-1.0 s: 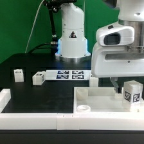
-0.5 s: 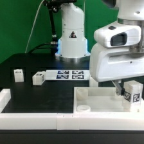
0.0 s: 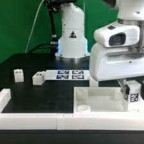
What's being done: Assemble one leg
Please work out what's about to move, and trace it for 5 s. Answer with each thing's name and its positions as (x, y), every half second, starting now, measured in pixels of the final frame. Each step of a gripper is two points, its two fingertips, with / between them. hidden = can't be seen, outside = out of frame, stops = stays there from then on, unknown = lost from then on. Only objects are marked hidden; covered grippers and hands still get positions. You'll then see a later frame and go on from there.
gripper: (128, 93)/(140, 92) (126, 92)/(139, 94) (126, 91)/(136, 95) (123, 89)/(139, 98) (120, 88)/outside (117, 92)/outside (120, 94)/(143, 90) (126, 92)/(139, 92) (126, 90)/(138, 94) (126, 89)/(140, 96) (121, 89)/outside

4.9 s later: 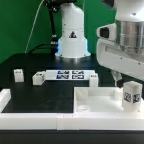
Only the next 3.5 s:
white table leg with markers: (132, 97) (132, 97) (132, 97) (132, 97) (132, 97) (127, 96) (127, 96) (130, 96)
white square tabletop: (108, 103) (108, 103) (108, 103) (108, 103) (108, 102) (103, 100) (102, 100) (103, 102)
gripper: (121, 88)/outside (121, 92)/outside (121, 96)/outside (127, 95)/(139, 92) (126, 94)/(139, 94) (122, 91)/(135, 95) (114, 89)/(135, 97) (112, 88)/(137, 98)

